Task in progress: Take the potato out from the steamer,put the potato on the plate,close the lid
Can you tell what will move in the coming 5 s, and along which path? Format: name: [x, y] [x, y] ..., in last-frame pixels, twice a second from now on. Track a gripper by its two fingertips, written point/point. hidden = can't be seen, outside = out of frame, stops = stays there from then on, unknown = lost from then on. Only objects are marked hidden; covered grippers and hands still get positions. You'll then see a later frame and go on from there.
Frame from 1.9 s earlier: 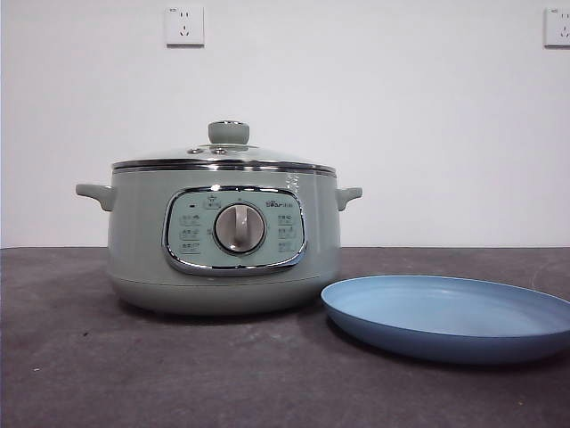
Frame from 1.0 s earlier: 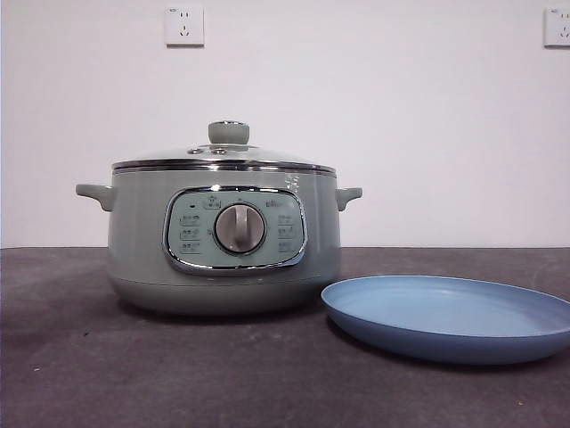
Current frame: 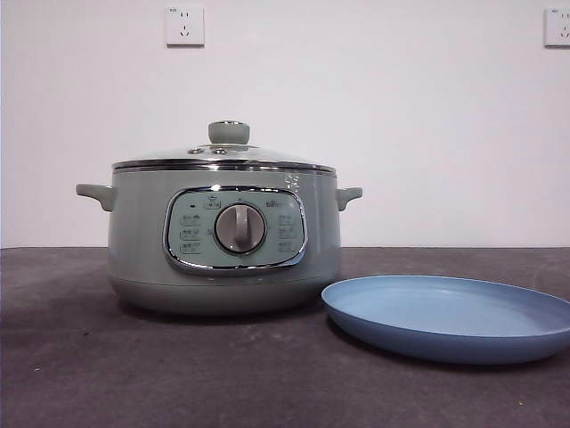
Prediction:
glass lid with knob: [224, 153] [224, 153] [224, 153] [224, 153] [224, 153] [224, 153] [224, 153] [221, 145] [189, 85] [120, 11] hidden
left gripper: outside [18, 31]/[30, 20] [118, 56]/[155, 25] [185, 96]/[233, 67] [207, 132]/[255, 115] [214, 147]/[260, 136] [216, 144]/[251, 139] [213, 135]/[247, 129] [193, 80]/[227, 72] outside outside
right gripper: outside outside outside outside outside outside outside outside [463, 0]/[522, 26] [342, 13]/[400, 69] [207, 95]/[279, 134]

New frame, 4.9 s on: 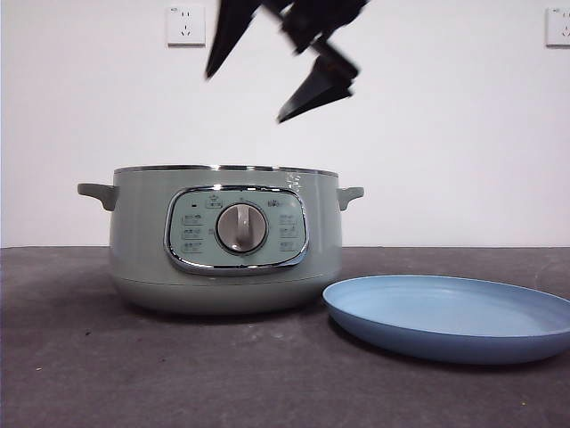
glass lid with knob: hidden hidden hidden hidden hidden [91, 0] [143, 23] [206, 114] [222, 141] [225, 150] [226, 153]
orange-brown potato: hidden hidden hidden [380, 48] [427, 187] [443, 280] [443, 293] stops
left gripper: outside outside outside outside outside outside outside [203, 104]/[240, 97] [212, 126]/[249, 121] [216, 138]/[252, 134] [217, 144]/[253, 139]
right gripper: [208, 78]/[278, 120] [204, 219]/[283, 228] [220, 226]/[270, 230] [319, 83]/[380, 81] [388, 185]/[454, 180] [402, 276]/[469, 271] [394, 268]/[485, 274] [430, 93]/[519, 114] [460, 18]/[550, 47] [463, 16]/[555, 46] [464, 19]/[556, 49]

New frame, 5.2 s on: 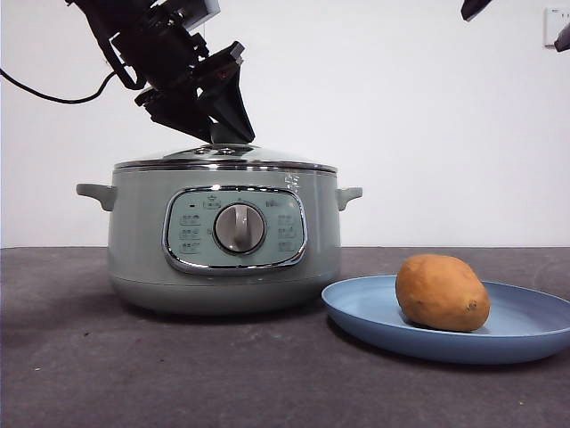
left gripper: [217, 144]/[253, 139] [213, 138]/[264, 126] [201, 88]/[253, 68] [174, 33]/[226, 4] [170, 2]/[218, 0] outside outside outside outside outside outside
right gripper: [465, 20]/[557, 50] [467, 24]/[558, 54] [465, 25]/[555, 60] [460, 31]/[538, 80] [475, 40]/[524, 78] [496, 56]/[506, 65] stops

